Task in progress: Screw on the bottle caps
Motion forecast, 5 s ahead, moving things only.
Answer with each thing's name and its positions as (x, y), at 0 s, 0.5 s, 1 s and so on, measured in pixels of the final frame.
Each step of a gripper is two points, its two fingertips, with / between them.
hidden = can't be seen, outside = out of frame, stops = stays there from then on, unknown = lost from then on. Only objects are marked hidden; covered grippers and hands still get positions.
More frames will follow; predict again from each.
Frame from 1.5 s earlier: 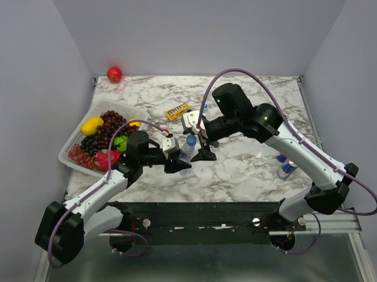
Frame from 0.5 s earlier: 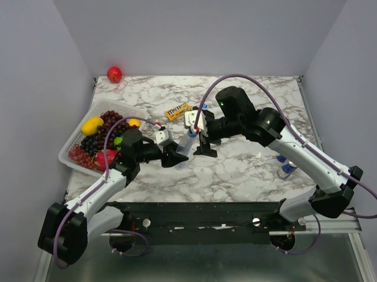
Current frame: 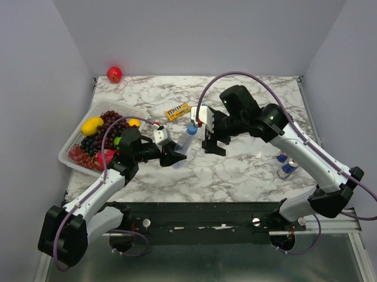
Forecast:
clear bottle with blue cap: (184, 146) (184, 149) (184, 152) (183, 151) (176, 143) (183, 150) (188, 153) (190, 151) (192, 140) (190, 137) (191, 141)
robot's left gripper: (185, 148)/(187, 156) (182, 151)/(182, 159) (182, 152)/(181, 161) (182, 152)/(182, 161) (177, 144)/(180, 152) (180, 146)/(183, 154) (190, 154)/(191, 163) (191, 153)/(192, 161) (191, 140)/(196, 147) (189, 136)/(193, 143) (193, 144)/(195, 152)
robot's right gripper: (205, 150)/(206, 128) (211, 151)/(203, 131) (207, 158)/(197, 142) (202, 153)/(197, 146) (187, 136)/(188, 129) (189, 129)/(192, 117) (200, 146)/(194, 127) (196, 143)/(193, 133) (188, 119)/(191, 114) (195, 111)/(198, 97) (199, 132)/(193, 118)

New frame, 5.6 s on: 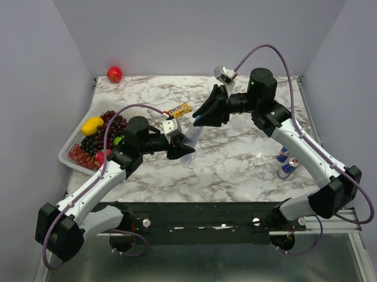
clear bottle with blue cap: (192, 140) (190, 121) (188, 133) (187, 135) (187, 134) (182, 122) (180, 121) (183, 128) (183, 130) (181, 139) (178, 140)
robot's left gripper: (194, 142)/(196, 150) (192, 124)/(197, 130) (190, 136)/(192, 143) (191, 138)/(192, 145) (191, 138)/(193, 145) (183, 123)/(189, 128) (180, 125)/(185, 130) (185, 131)/(189, 137) (176, 131)/(188, 148) (144, 150)/(157, 167) (137, 155)/(150, 170)
robot's right gripper: (193, 122)/(192, 116) (186, 102)/(196, 90) (197, 125)/(194, 109) (190, 122)/(187, 109) (185, 116)/(184, 110) (189, 100)/(192, 95) (186, 108)/(193, 96) (178, 118)/(180, 107) (176, 116)/(178, 108) (177, 132)/(177, 125) (173, 131)/(173, 124)

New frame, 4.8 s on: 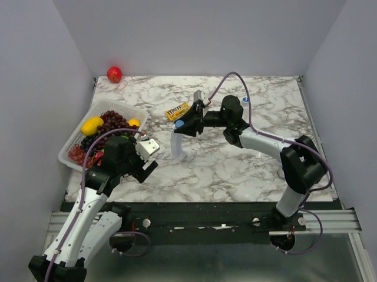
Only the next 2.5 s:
robot's right gripper: (174, 130)/(174, 123) (173, 134)/(173, 126) (174, 138)/(174, 129) (175, 140)/(174, 128) (175, 142)/(174, 125) (176, 126)/(179, 108)

